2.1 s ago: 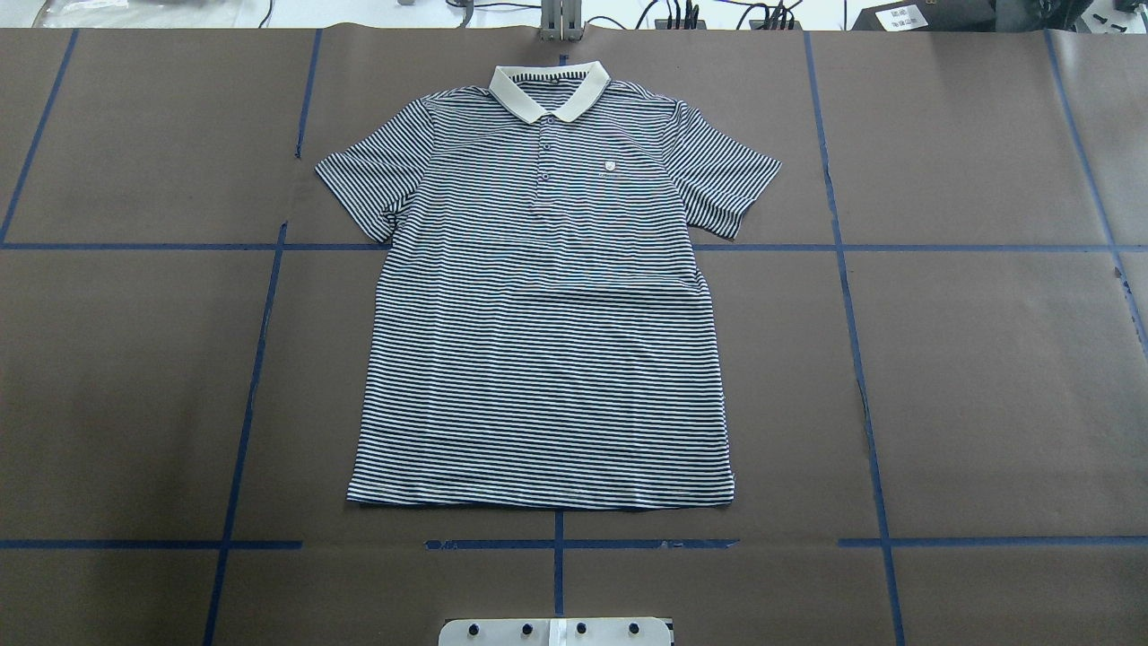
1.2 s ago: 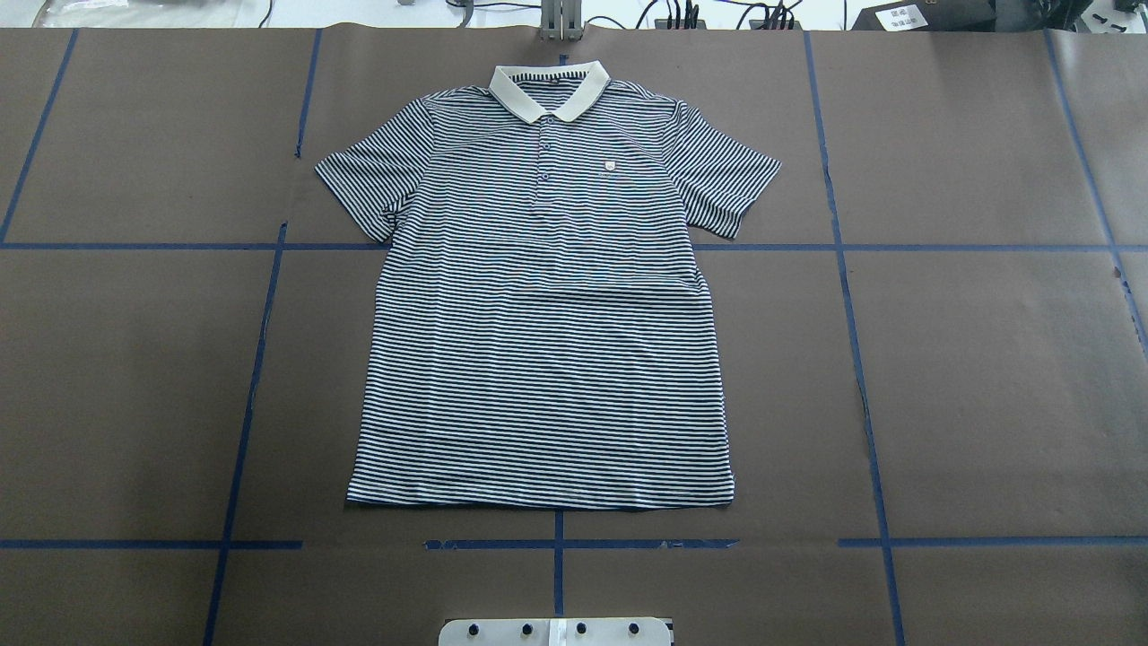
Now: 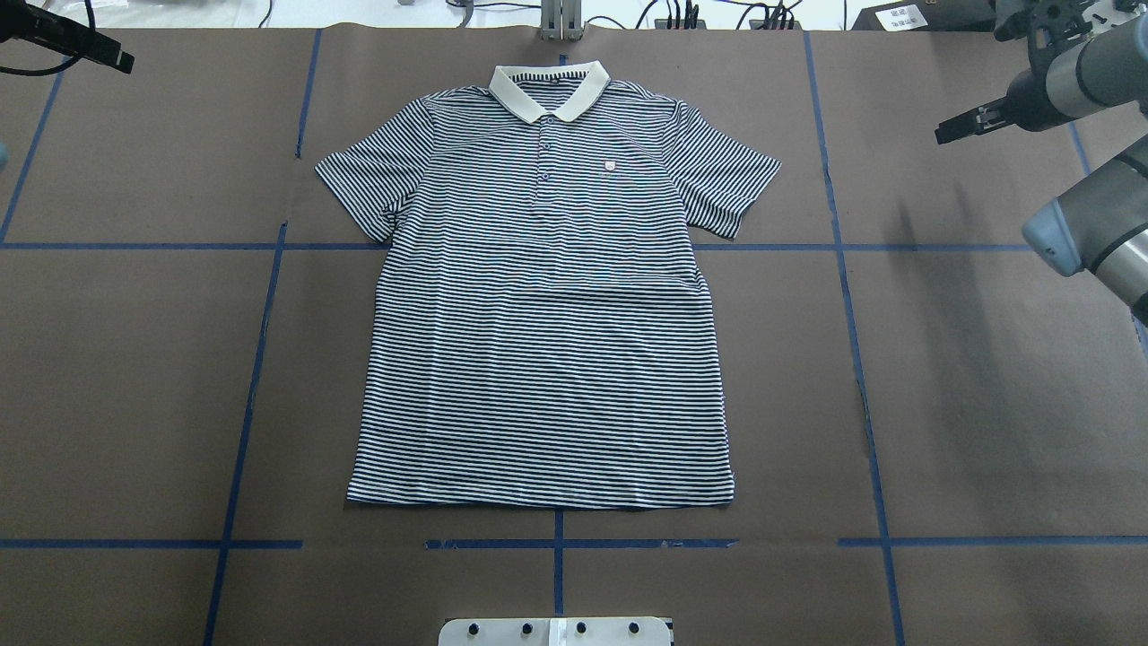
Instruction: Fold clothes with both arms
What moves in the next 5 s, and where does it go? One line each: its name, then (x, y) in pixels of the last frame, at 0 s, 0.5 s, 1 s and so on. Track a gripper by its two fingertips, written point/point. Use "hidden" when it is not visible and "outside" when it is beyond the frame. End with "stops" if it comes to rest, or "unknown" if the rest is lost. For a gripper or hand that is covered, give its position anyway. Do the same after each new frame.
robot's right gripper: (935, 137)/(992, 120) (793, 126)/(848, 124) (748, 139)/(802, 134) (749, 152)/(801, 144) (752, 163)/(798, 156) (755, 167)/(799, 161) (760, 173)/(785, 169) (770, 163)/(771, 162) (742, 151)/(743, 151) (669, 153)/(670, 153) (624, 122)/(626, 121)

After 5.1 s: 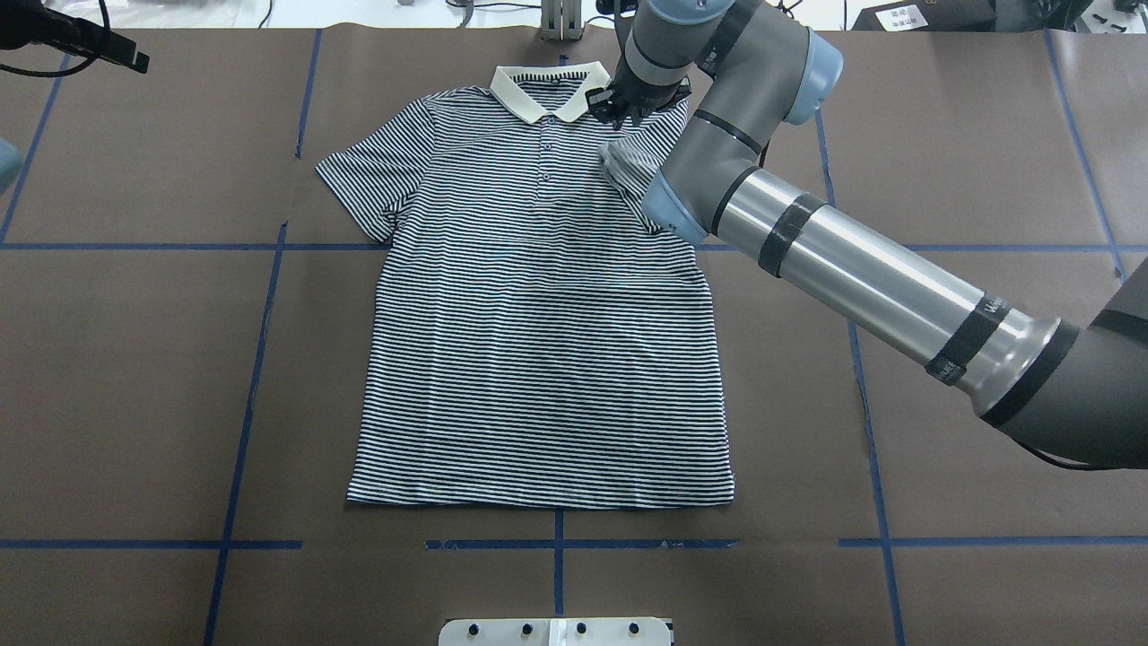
robot's left gripper: (80, 48)/(143, 66) (92, 54)/(156, 67) (199, 101)/(263, 96) (269, 142)/(327, 131) (291, 161)/(348, 152) (305, 165)/(357, 158) (324, 161)/(346, 158) (365, 147)/(366, 147) (459, 124)/(460, 124) (492, 139)/(508, 133) (468, 152)/(523, 137)
robot's right gripper: (618, 124)/(630, 121) (596, 128)/(651, 119) (625, 135)/(693, 132) (694, 146)/(764, 143) (703, 151)/(772, 147) (705, 153)/(774, 149) (702, 152)/(770, 148) (707, 158)/(775, 154) stops

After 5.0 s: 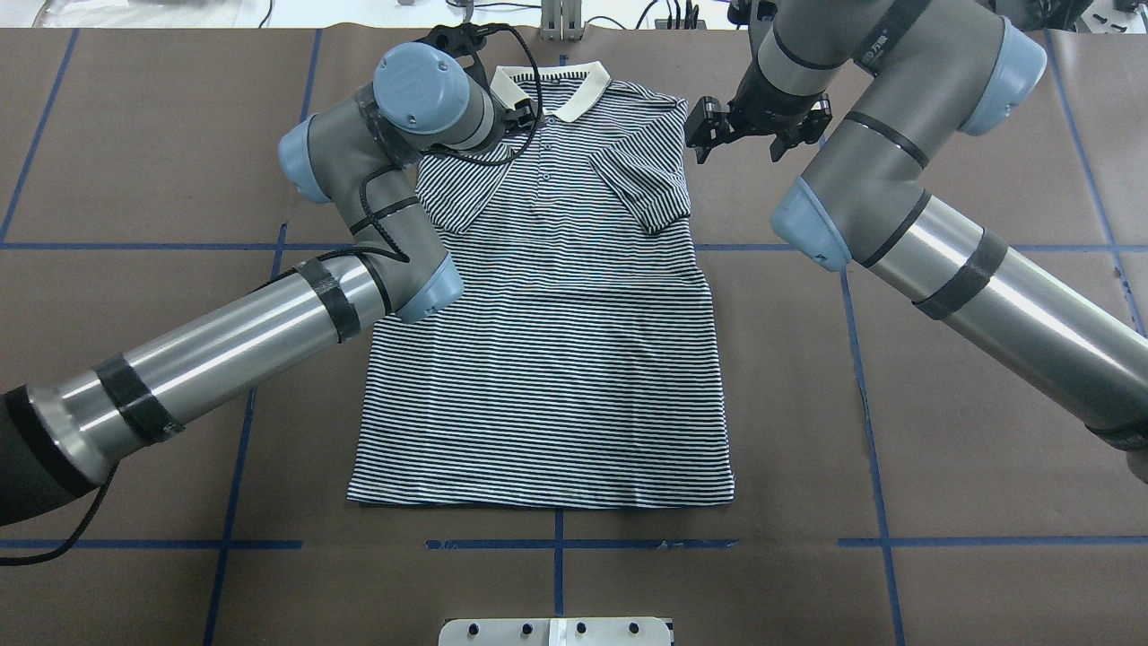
robot's left gripper: (472, 149)/(524, 134) (402, 187)/(463, 180) (323, 219)/(388, 215) (308, 228)/(374, 225) (312, 231)/(378, 228) (315, 232)/(381, 229) (316, 232)/(382, 229) (318, 231)/(383, 228) (320, 229)/(386, 226) (325, 240)/(391, 236) (351, 357)/(415, 340)
robot's right gripper: (701, 160)/(769, 158) (717, 219)/(785, 222) (705, 347)/(776, 357) (691, 433)/(761, 440) (692, 467)/(761, 472) (693, 486)/(758, 489) (697, 490)/(746, 492) (706, 486)/(734, 487) (711, 481)/(728, 482) (718, 479)/(720, 480) (716, 473)/(718, 473)

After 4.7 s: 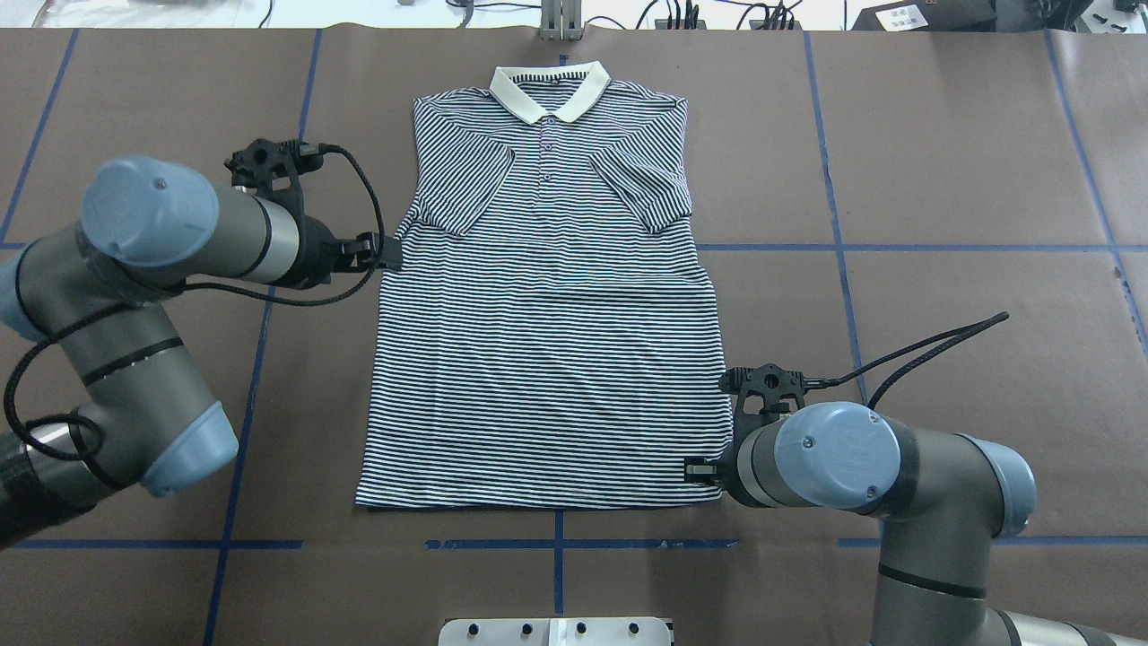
striped polo shirt: (549, 303) (549, 303) (549, 303) (549, 303) (549, 303) (549, 303) (549, 303) (549, 303) (545, 327) (539, 369) (533, 403)
robot's left gripper: (333, 274)/(397, 265) (355, 396)/(420, 376) (349, 463)/(415, 440) (341, 481)/(406, 458) (340, 491)/(402, 470) (354, 495)/(398, 480) (370, 496)/(382, 492) (377, 495)/(379, 495) (388, 518)/(389, 518) (353, 622)/(355, 621) (356, 620)/(357, 620)
robot's right gripper: (717, 477)/(719, 477) (713, 471)/(715, 472) (701, 466)/(703, 467) (702, 464)/(703, 464) (703, 461)/(705, 462) (704, 461)/(707, 461) (705, 461)/(707, 461) (702, 463)/(704, 463) (708, 482)/(710, 482) (742, 540)/(744, 540) (715, 520)/(717, 520)

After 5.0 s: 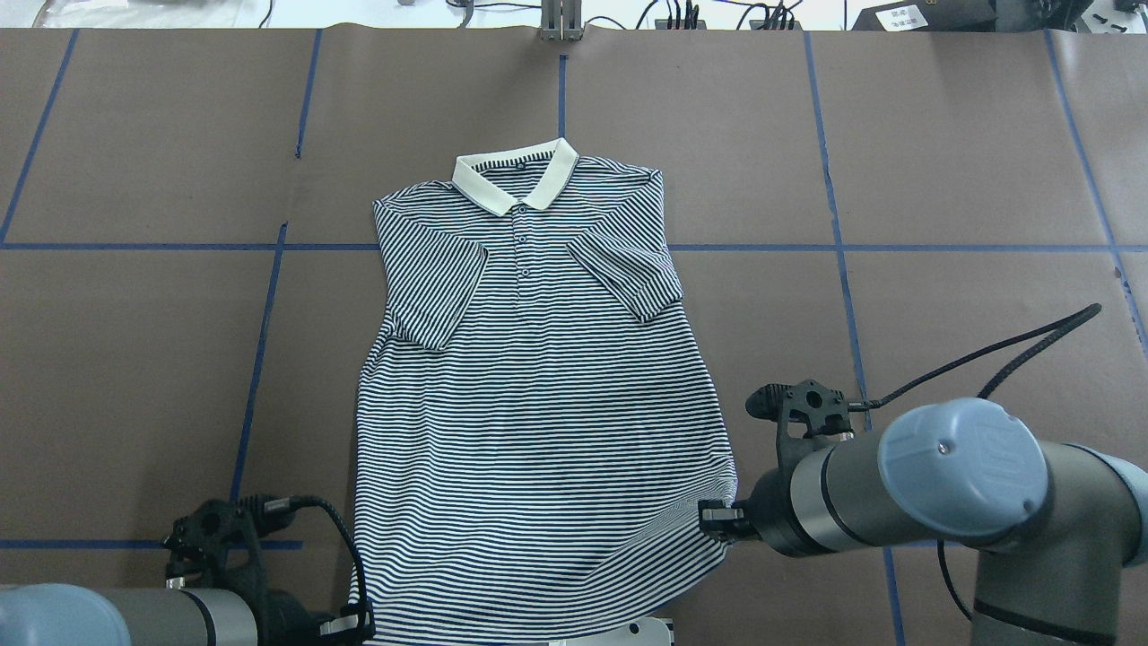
striped polo shirt: (533, 407) (538, 353) (542, 302) (525, 288) (521, 277) (522, 270) stops
robot's left gripper: (356, 628)/(357, 628) (339, 484)/(340, 484) (338, 380)/(340, 380) (324, 243)/(326, 242) (326, 219)/(327, 218) (331, 223)/(332, 222) (338, 219)/(339, 219) (336, 199)/(337, 199) (333, 191)/(334, 191) (344, 190)/(345, 189) (341, 189)/(362, 184)
robot's right gripper: (719, 529)/(721, 529) (730, 383)/(732, 383) (739, 286)/(741, 286) (702, 226)/(704, 226) (672, 173)/(674, 173) (680, 150)/(681, 150) (681, 147)/(683, 147) (675, 149)/(676, 149) (671, 153)/(672, 153) (664, 152)/(666, 153) (656, 156)/(668, 157)

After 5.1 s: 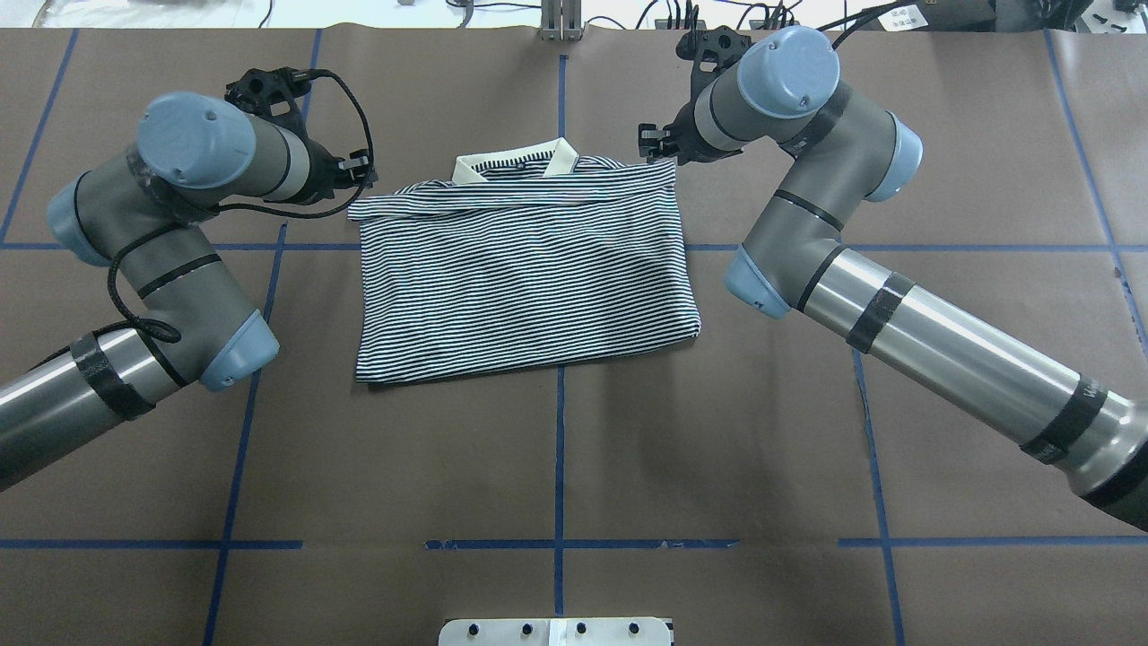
striped polo shirt: (524, 267) (524, 267) (524, 267) (524, 267) (524, 268) (526, 268) (537, 278) (583, 318) (630, 382) (641, 400) (642, 402)
robot's left gripper: (335, 190)/(367, 182) (330, 200)/(390, 183) (339, 198)/(400, 178) (341, 198)/(402, 177) (342, 197)/(403, 177) (344, 197)/(405, 177) (348, 194)/(409, 174) (346, 195)/(407, 175) (351, 198)/(413, 178) (380, 233)/(442, 212) (421, 393)/(485, 356)
robot's right gripper: (652, 156)/(675, 158) (646, 176)/(705, 184) (662, 273)/(724, 282) (655, 298)/(716, 306) (665, 308)/(695, 312) (677, 318)/(678, 318) (690, 333)/(691, 333) (736, 395)/(737, 396) (784, 491)/(785, 491) (772, 514)/(808, 514) (714, 432)/(791, 437)

